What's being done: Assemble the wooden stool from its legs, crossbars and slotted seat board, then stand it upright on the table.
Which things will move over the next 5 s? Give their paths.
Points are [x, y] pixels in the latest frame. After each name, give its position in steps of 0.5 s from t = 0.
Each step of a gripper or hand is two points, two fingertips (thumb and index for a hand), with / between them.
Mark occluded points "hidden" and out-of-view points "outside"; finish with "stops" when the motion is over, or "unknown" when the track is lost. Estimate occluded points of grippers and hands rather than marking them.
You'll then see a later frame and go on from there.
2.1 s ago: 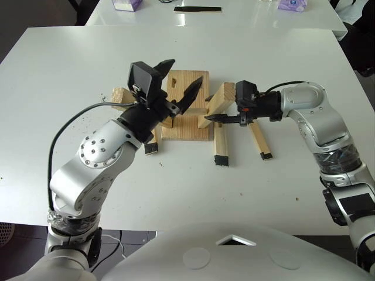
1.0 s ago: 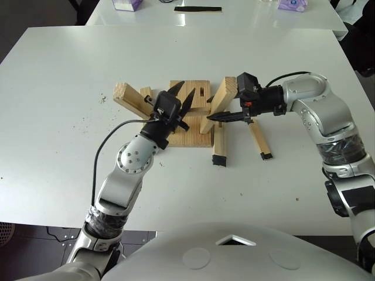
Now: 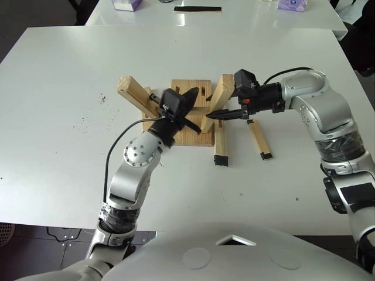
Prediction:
wooden stool leg: [146, 104] [144, 108] [160, 104] [159, 106] [159, 107] [159, 106] [160, 104] [160, 103] stops
wooden stool leg: [219, 102] [218, 104] [229, 102] [229, 103] [229, 104] [229, 104] [229, 101] [227, 101] stops
wooden crossbar: [183, 111] [182, 113] [195, 111] [194, 112] [193, 113] [193, 112] [194, 110] [193, 109] stops
slotted wooden leg with black tip: [221, 130] [221, 130] [228, 129] stops
left gripper: [196, 87]/[199, 88] outside [139, 83]/[145, 88] [132, 90]/[136, 94] [127, 95]/[130, 97] [131, 87]/[135, 88] [130, 79]/[133, 80] [121, 90]/[125, 91] [130, 54]/[136, 56] [124, 0]/[132, 1] [146, 1]/[150, 3]
right gripper: [206, 116]/[206, 100] [206, 118]/[206, 102] [216, 116]/[217, 100] [229, 119]/[233, 97] [241, 114]/[249, 92] [251, 83]/[262, 80] [250, 79]/[254, 79] [255, 80]/[259, 79] [229, 56]/[232, 53] [212, 13]/[215, 9] [203, 22]/[206, 17]

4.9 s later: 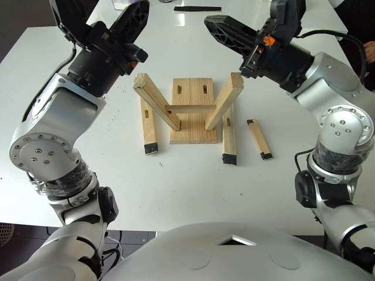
slotted wooden seat board: [193, 111] [193, 111] [193, 111] [194, 111] [193, 111] [195, 118] [198, 126] [202, 133] [204, 135] [202, 132] [199, 125]
wooden stool leg: [157, 102] [157, 102] [157, 102] [158, 102] [156, 102] [149, 97] [146, 94] [152, 91] [154, 90] [160, 82] [169, 69]
wooden stool leg: [225, 101] [225, 101] [225, 101] [226, 101] [225, 101] [204, 118] [186, 130] [172, 137] [166, 140] [161, 129] [152, 112]
wooden crossbar: [191, 108] [191, 108] [191, 108] [192, 109] [191, 108] [178, 113] [169, 116] [166, 115] [165, 115] [166, 109] [167, 97]
slotted wooden leg with black tip: [229, 129] [229, 129] [229, 129] [229, 129] [229, 129] [228, 128] [232, 133] [241, 147] [244, 152] [245, 154] [245, 156]
short wooden crossbar with black ends: [260, 139] [260, 139] [260, 139] [260, 139] [260, 139] [260, 139] [265, 148] [278, 168] [283, 176] stops
left gripper: [145, 0]/[149, 2] [149, 5]/[153, 8] [145, 0]/[151, 0] [161, 22]/[165, 24] [90, 0]/[95, 2] [134, 78]/[137, 80] [157, 122]/[159, 124] [147, 115]/[149, 117] [163, 145]/[164, 147] [177, 158]/[178, 161] [179, 144]/[180, 146]
right gripper: [204, 22]/[207, 16] [199, 22]/[201, 17] [203, 0]/[206, 0] [197, 43]/[199, 39] [237, 38]/[239, 35] [209, 94]/[210, 91] [198, 121]/[198, 118] [211, 104]/[213, 101] [222, 104]/[224, 101] [224, 113]/[225, 110] [219, 120]/[220, 118]

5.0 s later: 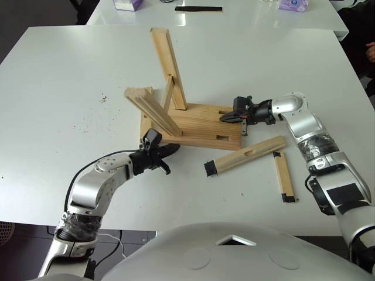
slotted wooden seat board: [199, 125] [201, 120] [203, 119] [205, 117] [204, 116] [198, 116] [194, 115] stops
wooden stool leg: [169, 69] [183, 57] [200, 54] [214, 50] [216, 51] [223, 56] [221, 56] stops
wooden stool leg: [152, 112] [151, 91] [156, 77] [165, 65] [166, 63] [170, 56] [168, 55] stops
wooden crossbar: [167, 97] [171, 81] [181, 72] [191, 64] [192, 64] [197, 63] [194, 63] stops
slotted wooden leg with black tip: [245, 156] [245, 155] [245, 155] [245, 155] [245, 155] [245, 155] [245, 155] [244, 155] [245, 151] [247, 128] [246, 121]
left gripper: [179, 144]/[180, 146] [178, 131]/[179, 133] [182, 129]/[183, 132] [182, 119]/[183, 121] [183, 126]/[184, 128] [174, 119]/[175, 121] [171, 109]/[172, 111] [155, 83]/[157, 86] [165, 81]/[167, 83] [173, 83]/[175, 86] [175, 85]/[177, 87]
right gripper: [219, 120]/[220, 118] [219, 87]/[221, 84] [224, 111]/[225, 108] [217, 118]/[218, 116] [227, 114]/[228, 112] [222, 118]/[223, 115] [229, 103]/[231, 101] [261, 142]/[262, 129] [257, 159]/[256, 142] [254, 132]/[254, 115] [260, 116]/[265, 102]
human hand: [366, 45]/[366, 53] [366, 45]/[366, 53] [366, 45]/[366, 53] [366, 45]/[366, 53] [365, 45]/[365, 53] [367, 45]/[367, 53] [369, 47]/[369, 54] [362, 50]/[363, 57] [359, 53]/[360, 61] [361, 52]/[362, 61] [363, 50]/[363, 58]

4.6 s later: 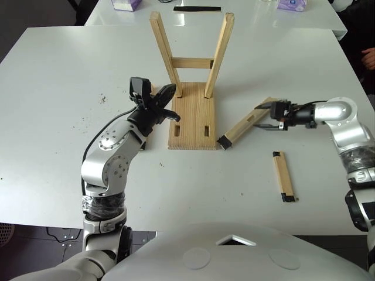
short wooden crossbar with black ends: [284, 177] [284, 177] [284, 177] [284, 177] [284, 177] [290, 175] [295, 174] [297, 174] [298, 174] [303, 174] [294, 143]
left gripper: [174, 84]/[176, 86] [175, 85]/[177, 88] [175, 87]/[177, 89] [139, 89]/[142, 92] [127, 92]/[131, 94] [131, 91]/[134, 93] [133, 92]/[136, 95] [133, 96]/[136, 99] [133, 100]/[136, 103] [135, 103]/[138, 105] [137, 90]/[140, 92]
right gripper: [254, 125]/[254, 108] [261, 114]/[268, 100] [269, 103]/[282, 92] [276, 139]/[292, 129] [276, 169]/[292, 155] [273, 168]/[288, 151] [275, 167]/[289, 151] [282, 173]/[294, 159] [289, 179]/[300, 167] [298, 181]/[307, 171] [292, 149]/[299, 143]

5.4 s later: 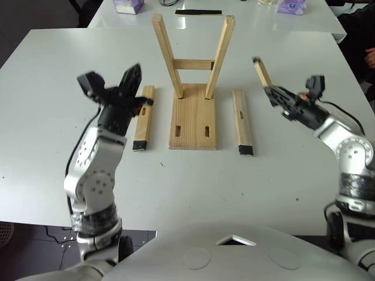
slotted wooden leg with black tip: [144, 117] [144, 117] [144, 117] [144, 117] [144, 117] [144, 117] [144, 117] [144, 117] [144, 117] [150, 117] [154, 118]
short wooden crossbar with black ends: [265, 81] [262, 28] [220, 45] [216, 59] [214, 85] [212, 91] [209, 90] [188, 81] [141, 102] [131, 100] [138, 94]
left gripper: [137, 64]/[140, 66] [158, 0]/[165, 0] [195, 7]/[199, 15] [206, 20]/[210, 25] [209, 46]/[212, 53] [210, 61]/[212, 68] [204, 64]/[207, 71] [182, 60]/[186, 67] [139, 87]/[144, 96] [131, 87]/[136, 97] [139, 81]/[143, 92]
right gripper: [264, 89]/[271, 85] [261, 40]/[268, 37] [224, 62]/[230, 56] [219, 78]/[224, 70] [217, 101]/[221, 90] [215, 106]/[219, 95] [217, 107]/[221, 94] [220, 101]/[224, 87] [219, 96]/[226, 85] [217, 93]/[227, 83] [217, 93]/[227, 84]

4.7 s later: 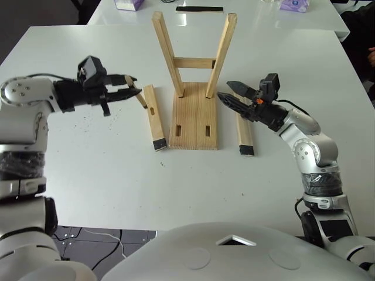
slotted wooden leg with black tip: [154, 118] [153, 118] [153, 119] [156, 128] [159, 136] [156, 128] [154, 119] stops
short wooden crossbar with black ends: [137, 93] [140, 95] [143, 99] [147, 108] [150, 117] [147, 109] [145, 101] stops
left gripper: [137, 80]/[142, 90] [140, 83]/[144, 93] [143, 87]/[147, 97] [148, 96]/[150, 106] [152, 105]/[154, 115] [149, 97]/[151, 107] [146, 90]/[149, 100] [128, 73]/[138, 79] [110, 57]/[126, 58] [114, 54]/[131, 51] [115, 59]/[130, 54]
right gripper: [217, 93]/[226, 83] [217, 94]/[227, 85] [218, 96]/[228, 87] [217, 99]/[227, 91] [216, 103]/[226, 95] [214, 100]/[225, 93] [213, 98]/[224, 91] [226, 96]/[237, 92] [238, 95]/[250, 93] [240, 92]/[253, 92] [239, 91]/[253, 91]

